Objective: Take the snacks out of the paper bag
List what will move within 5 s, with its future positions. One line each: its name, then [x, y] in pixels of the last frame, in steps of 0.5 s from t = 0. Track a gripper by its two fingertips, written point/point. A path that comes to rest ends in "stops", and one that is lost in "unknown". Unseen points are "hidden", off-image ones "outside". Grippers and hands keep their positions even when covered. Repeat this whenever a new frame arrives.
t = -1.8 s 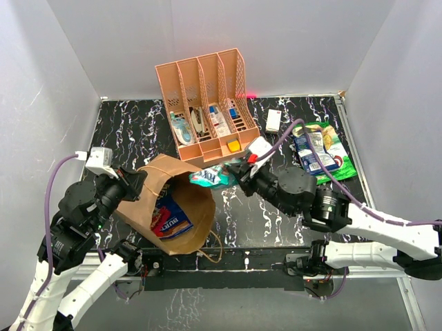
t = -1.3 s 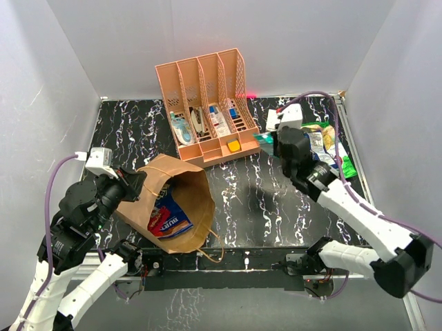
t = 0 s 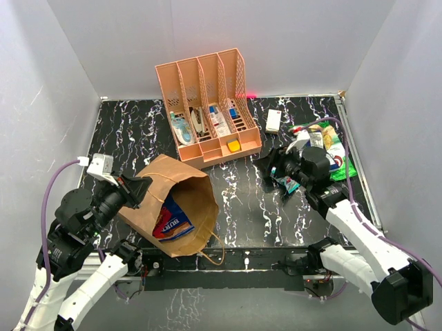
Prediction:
blue and red Burts crisp packet: [170, 217] [170, 217] [170, 217] [170, 217] [169, 217] [168, 217] [167, 219] [174, 223] [202, 213] [236, 176] [285, 134]
robot's right gripper: [254, 161]/[266, 159] [200, 224]/[208, 206] [192, 233]/[193, 203] [189, 242]/[179, 219] [184, 237]/[176, 224] [171, 222]/[169, 219] [171, 215]/[171, 213] [182, 212]/[182, 210] [220, 196]/[221, 194] [251, 170]/[252, 169] [294, 144]/[296, 144]

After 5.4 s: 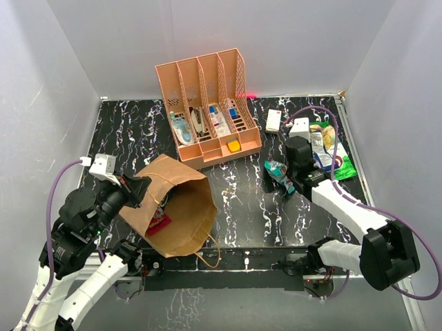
brown paper bag: [171, 206] [171, 206] [171, 206] [171, 206] [169, 204] [167, 202] [166, 200] [165, 202] [161, 201] [153, 191] [151, 191]
small red snack packet: [156, 221] [156, 221] [156, 221] [156, 221] [156, 220] [156, 220] [155, 219] [155, 221] hidden [140, 205] [140, 203]
robot's left gripper: [149, 177]/[150, 178] [149, 177]/[150, 178] [149, 177]/[150, 177] [149, 177]/[150, 178] [148, 178]/[149, 178] [146, 176]/[147, 176] [141, 170]/[143, 171] [145, 173]/[146, 173] [155, 177]/[156, 178] [145, 180]/[146, 181] [135, 189]/[136, 189]
robot's right gripper: [303, 148]/[305, 148] [272, 158]/[291, 156] [243, 184]/[255, 171] [187, 230]/[190, 205] [167, 211]/[172, 191] [156, 207]/[162, 185] [166, 215]/[166, 193] [154, 210]/[147, 188] [144, 205]/[139, 188] [151, 183]/[151, 181] [152, 175]/[152, 174]

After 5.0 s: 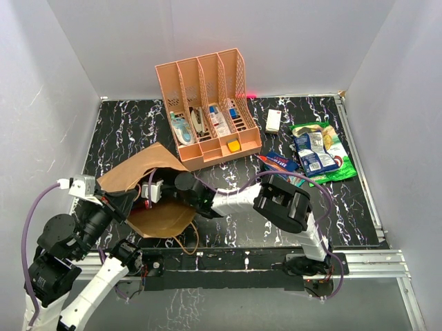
brown paper bag: [151, 191] [151, 191] [153, 190] [147, 181] [147, 180] [154, 193] stops
small red snack packet: [140, 203] [140, 203] hidden [144, 198] [145, 196] [149, 206] [152, 210] [152, 210] [152, 210] [152, 208] [166, 201]
robot's left gripper: [135, 189]/[136, 190] [143, 190]/[144, 190] [148, 190]/[149, 190] [149, 190]/[150, 190] [135, 190]/[136, 190] [131, 191]/[132, 191] [133, 191]/[134, 191] [133, 191]/[134, 191] [134, 191]/[135, 191] [134, 191]/[136, 191] [138, 189]/[140, 189]
robot's right gripper: [152, 175]/[152, 174] [146, 190]/[149, 174] [146, 195]/[152, 172] [141, 182]/[145, 173] [155, 172]/[156, 171] [165, 182]/[166, 181] [159, 208]/[162, 191] [164, 219]/[162, 196] [164, 221]/[158, 201] [156, 206]/[155, 204] [174, 203]/[174, 201]

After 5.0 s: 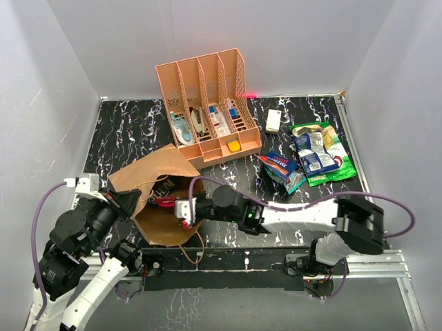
brown paper bag: [157, 194] [162, 195] [162, 195] [162, 195] [162, 195] [162, 195] [161, 195] [160, 195] [157, 194] [154, 192] [148, 191]
small red snack packet: [166, 201] [201, 188] hidden hidden hidden [296, 160] stops
blue salt and vinegar crisp bag: [153, 191] [156, 190] [156, 190] [156, 190] [156, 190] [156, 190] [156, 190] [155, 191] [149, 194] [146, 193] [143, 193]
robot's left gripper: [138, 189]/[139, 189] [142, 187]/[143, 187] [143, 187]/[144, 187] [143, 188]/[144, 188] [144, 188]/[145, 188] [144, 188]/[145, 188] [144, 188]/[145, 188] [141, 188]/[143, 188] [139, 180]/[140, 180] [153, 182]/[154, 182] [148, 188]/[149, 188]
robot's right gripper: [174, 203]/[174, 201] [211, 191]/[212, 189] [279, 139]/[281, 139] [297, 154]/[299, 153] [280, 158]/[296, 154] [240, 160]/[255, 153] [177, 239]/[180, 216] [174, 211]/[173, 191] [164, 212]/[162, 188] [143, 207]/[140, 186] [147, 168]/[148, 166]

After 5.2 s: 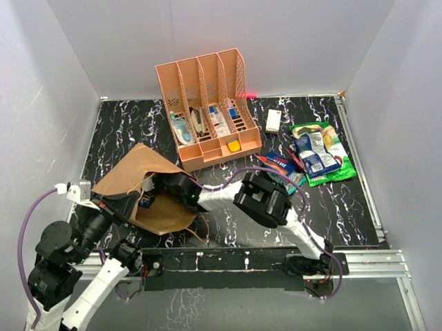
brown paper bag: [146, 190] [148, 197] [151, 194] [148, 190] [149, 190] [152, 194] [153, 195] stops
blue salt and vinegar crisp bag: [141, 192] [142, 197] hidden hidden hidden [153, 203] [174, 201] [206, 196] [252, 167] [304, 123] [305, 147]
robot's left gripper: [137, 191]/[138, 191] [132, 193]/[133, 193] [147, 189]/[148, 190] [146, 191]/[147, 191] [144, 193]/[145, 193] [141, 190]/[142, 190] stops
robot's right gripper: [153, 167]/[153, 166] [155, 184]/[156, 179] [143, 207]/[149, 184] [144, 203]/[152, 186] [155, 190]/[156, 188] [168, 209]/[169, 206] [186, 207]/[188, 204] [223, 214]/[224, 211] [248, 175]/[251, 173] [301, 141]/[304, 142] [294, 162]/[308, 167]

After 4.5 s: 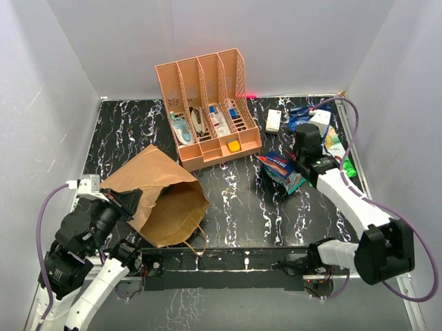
brown paper bag: [157, 195] [156, 195] [154, 196] [149, 198] [144, 196] [144, 196] [146, 198] [144, 196] [136, 187] stops
blue salt and vinegar crisp bag: [307, 120] [305, 147] [308, 158] stops
yellow-green snack packet: hidden hidden [150, 188] [147, 190] [145, 190] hidden hidden hidden hidden [140, 197] [153, 208]
robot's left gripper: [139, 189]/[140, 189] [139, 190]/[140, 190] [136, 192]/[137, 192] [133, 193]/[134, 193] [133, 194]/[134, 194] [134, 194]/[135, 194] [135, 195]/[136, 195] [136, 195]/[137, 195] [136, 195]/[137, 196] [133, 195]/[134, 195] [131, 195]/[132, 195]
robot's right gripper: [302, 142]/[305, 143] [294, 161]/[308, 167] [255, 154]/[273, 150] [185, 222]/[188, 196] [172, 221]/[165, 202] [181, 229]/[176, 207] [168, 227]/[160, 209] [154, 208]/[146, 194] [147, 187]/[145, 183] [154, 190]/[153, 189] [164, 217]/[164, 215]

